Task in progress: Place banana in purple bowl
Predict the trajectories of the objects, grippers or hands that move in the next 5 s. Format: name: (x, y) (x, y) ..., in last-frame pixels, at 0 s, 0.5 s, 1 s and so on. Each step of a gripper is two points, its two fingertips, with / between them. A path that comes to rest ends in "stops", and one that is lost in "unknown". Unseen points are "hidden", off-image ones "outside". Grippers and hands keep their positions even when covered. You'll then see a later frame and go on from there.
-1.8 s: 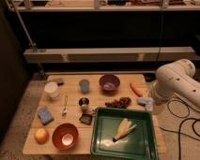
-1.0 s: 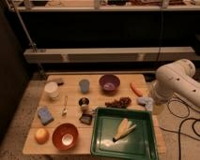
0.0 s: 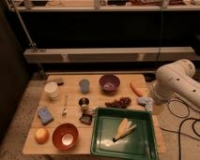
robot's right gripper: (154, 113)/(149, 95) (154, 113)/(149, 95) (152, 113)/(142, 96) (148, 115)/(137, 99) (141, 118)/(129, 103) (132, 123)/(120, 109) (129, 126)/(117, 113) (131, 130)/(119, 117) (132, 133)/(119, 121) (131, 134)/(118, 122) (130, 134)/(117, 122)

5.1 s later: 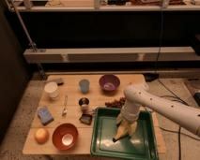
peeled toy banana: (124, 129) (124, 131) (124, 130) (123, 126) (123, 117) (124, 95) (124, 79) (124, 80) (122, 73) (120, 70) (117, 72)
robot's right gripper: (130, 134)/(117, 122) (127, 132)/(119, 124) (123, 128)/(122, 127) (123, 125)/(122, 124) (124, 115)/(123, 114) (127, 95)/(126, 94) (127, 77)/(127, 76) (128, 77)/(127, 76) (126, 73)/(126, 71) (122, 67)/(122, 66) (120, 70)/(120, 69)

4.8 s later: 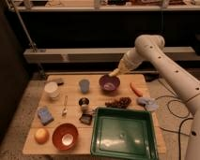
peeled toy banana: (118, 71) (116, 73) (115, 74) (114, 76) (113, 77) (113, 77) (111, 78) (110, 79) (111, 80) stops
robot's right gripper: (121, 69)/(120, 68) (118, 72)/(118, 71) (117, 73)/(116, 72) (117, 74)/(116, 73) (117, 75)/(116, 74) (116, 75)/(115, 74) (113, 75)/(113, 74) (113, 77)/(112, 76) (113, 78)/(112, 77) (114, 82)/(110, 75) (115, 83)/(110, 74)

